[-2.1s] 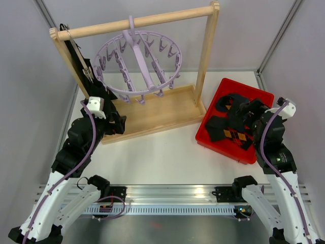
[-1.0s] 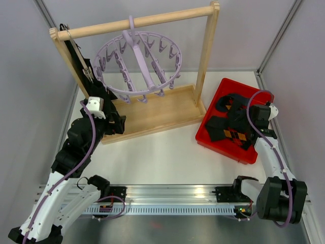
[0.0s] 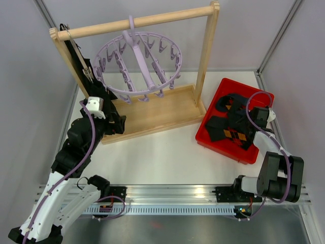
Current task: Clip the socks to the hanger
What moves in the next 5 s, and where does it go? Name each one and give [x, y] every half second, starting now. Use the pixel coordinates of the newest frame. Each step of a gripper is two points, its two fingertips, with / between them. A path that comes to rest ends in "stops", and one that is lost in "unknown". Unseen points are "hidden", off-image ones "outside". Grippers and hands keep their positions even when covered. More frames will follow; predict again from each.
black sock: [235, 110] [235, 110] [234, 106] [232, 101] [225, 99] [205, 111] [185, 124] [177, 128] [172, 128] [162, 140] [158, 141]
robot's left gripper: [106, 114]/[125, 116] [106, 114]/[125, 116] [107, 114]/[125, 116] [107, 114]/[126, 116] [109, 115]/[127, 116] [111, 108]/[129, 110] [119, 100]/[136, 104] [125, 104]/[140, 110] [138, 117]/[147, 128] [148, 117]/[151, 132] [152, 117]/[154, 132]
robot's right gripper: [238, 122]/[244, 129] [238, 122]/[242, 127] [240, 124]/[241, 125] [242, 108]/[242, 108] [231, 87]/[231, 87] [207, 98]/[207, 98] [186, 116]/[186, 115] [178, 121]/[178, 121] [174, 122]/[174, 122] [169, 130]/[169, 130] [162, 131]/[162, 131]

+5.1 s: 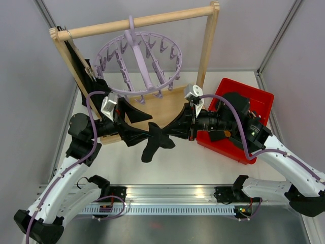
black sock: [156, 141] [156, 140] [156, 139] [157, 140] [157, 140] [150, 139] [146, 141] stops
robot's left gripper: [152, 117]/[154, 132] [154, 121]/[154, 134] [155, 124]/[155, 132] [157, 128]/[157, 130] [157, 129]/[157, 129] [151, 130]/[151, 130] [147, 132]/[147, 132] [146, 133]/[146, 133] [146, 134]/[146, 134] [146, 134]/[146, 134] [146, 132]/[146, 132]
robot's right gripper: [162, 131]/[162, 131] [160, 128]/[160, 128] [159, 127]/[159, 127] [158, 126]/[158, 126] [156, 124]/[160, 115] [168, 109]/[179, 97] [172, 103]/[186, 92] [178, 98]/[188, 85] [171, 100]/[179, 86] [168, 95]/[174, 80] [165, 93]/[172, 78]

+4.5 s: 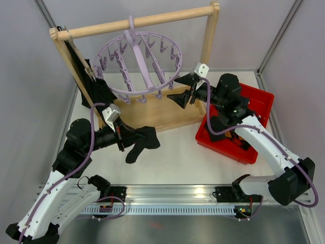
black sock: [144, 142] [143, 141] [143, 140] [143, 140] [146, 136] [151, 130] [154, 123] [154, 123] [155, 122] [153, 120] [153, 118]
robot's left gripper: [146, 134]/[146, 134] [146, 132]/[146, 132] [146, 132]/[146, 132] [146, 132]/[146, 132] [149, 128]/[149, 128] [151, 121]/[151, 121] [154, 115]/[154, 115] [157, 115]/[157, 115] [155, 114]/[155, 114] [153, 111]/[153, 111] [153, 109]/[153, 109]
robot's right gripper: [168, 95]/[175, 80] [165, 93]/[172, 78] [165, 91]/[171, 77] [166, 85]/[169, 81] [157, 95]/[160, 91] [157, 96]/[160, 92] [155, 97]/[159, 93] [152, 98]/[156, 94] stops

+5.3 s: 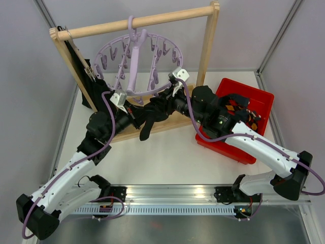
black sock: [153, 117] [152, 117] [153, 116] [154, 116] [153, 113] [159, 110] stops
robot's left gripper: [153, 108]/[153, 108] [152, 108]/[152, 108] [153, 108]/[153, 108] [153, 109]/[153, 109] [150, 108]/[152, 109] [145, 108]/[150, 110] [138, 112]/[145, 116] [137, 118]/[143, 121] [138, 119]/[144, 123] [139, 119]/[145, 123] [143, 121]/[149, 125]
robot's right gripper: [151, 99]/[155, 95] [152, 98]/[156, 94] [150, 102]/[157, 95] [147, 106]/[159, 95] [148, 106]/[161, 94] [157, 104]/[172, 93] [188, 89]/[207, 88] [222, 102]/[236, 108] [222, 117]/[230, 121] [222, 120]/[226, 122] [225, 121]/[225, 121]

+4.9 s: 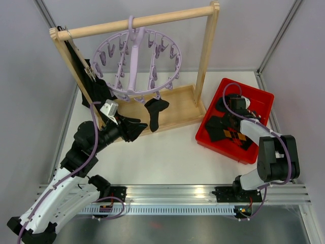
black sock: [217, 128] [223, 120] [225, 105] [223, 94] [214, 95] [215, 96] [215, 95] [214, 95] [199, 102] [181, 115] [172, 112]
robot's left gripper: [141, 120]/[147, 124] [151, 117]/[155, 122] [174, 120]/[178, 128] [188, 114]/[193, 121] [212, 109]/[220, 118] [206, 95]/[218, 101] [204, 94]/[217, 102] [210, 96]/[214, 98] [205, 99]/[205, 99] [179, 101]/[179, 101] [177, 98]/[177, 98]
robot's right gripper: [224, 122]/[224, 122] [233, 101]/[233, 101] [235, 87]/[235, 87] [230, 81]/[230, 81] [219, 86]/[219, 86] [218, 86]/[218, 86] [218, 87]/[218, 87] [218, 88]/[218, 88] [215, 85]/[226, 86] [205, 93]/[215, 89] [192, 105]/[201, 96]

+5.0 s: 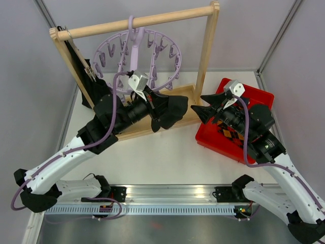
black sock: [172, 111] [178, 113] [179, 115] [179, 117] [178, 121] [181, 122] [181, 124] [182, 126] [179, 128] [180, 131] [179, 133]
robot's left gripper: [177, 98]/[177, 98] [182, 95]/[182, 95] [181, 98]/[181, 98] [180, 104]/[180, 104] [181, 109]/[181, 109] [181, 112]/[181, 112] [181, 114]/[181, 114] [178, 114]/[180, 116] [175, 113]/[179, 119] [175, 113]/[178, 118] [176, 115]/[176, 115]
robot's right gripper: [192, 105]/[201, 96] [183, 108]/[192, 99] [188, 103]/[199, 94] [187, 104]/[199, 94] [186, 104]/[197, 94] [189, 99]/[189, 98] [187, 104]/[187, 104] [185, 107]/[185, 107] [181, 110]/[181, 110] [178, 115]/[178, 115] [177, 116]/[177, 116]

